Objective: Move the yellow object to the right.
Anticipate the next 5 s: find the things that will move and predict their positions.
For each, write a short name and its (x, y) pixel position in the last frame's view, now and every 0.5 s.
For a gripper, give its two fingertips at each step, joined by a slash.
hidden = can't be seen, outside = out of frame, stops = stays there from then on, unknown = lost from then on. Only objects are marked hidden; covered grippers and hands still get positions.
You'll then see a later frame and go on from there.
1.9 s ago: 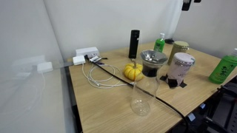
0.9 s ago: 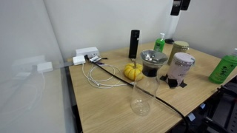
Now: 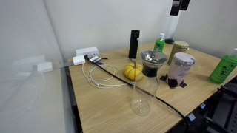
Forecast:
gripper: (182, 10)/(174, 15) (158, 21)/(148, 26) (150, 40)/(139, 45) (150, 39)/(139, 44) (149, 37)/(138, 43) (142, 46)/(132, 51) (142, 50)/(131, 55) (142, 50)/(131, 55) (145, 57)/(134, 63) (146, 63)/(135, 69) (146, 64)/(135, 69)

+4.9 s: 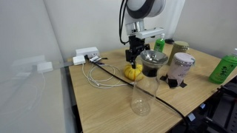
small yellow pumpkin: (134, 72) (134, 72) (134, 72) (133, 72) (133, 71) (131, 71) (129, 71) (127, 66) (131, 57) (138, 55) (144, 58)
gripper: (146, 64)/(135, 69) (143, 64)/(131, 69) (139, 64)/(129, 69) (137, 66)/(131, 68) (137, 66)/(134, 67) (137, 66)/(135, 67) (135, 67)/(133, 68) (133, 62)/(131, 62) (136, 53)/(134, 54) (143, 48)/(141, 48) (149, 55)/(146, 55)

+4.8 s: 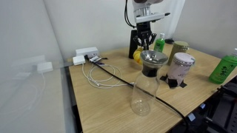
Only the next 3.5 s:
small yellow pumpkin: (143, 57) (144, 60) (145, 61) (146, 60) (147, 59) stops
gripper: (147, 52)/(145, 52) (149, 56)/(146, 56) (149, 57)/(146, 57) (152, 57)/(149, 57) (152, 58)/(148, 58) (152, 55)/(142, 54) (152, 49)/(138, 48) (153, 48)/(139, 47)

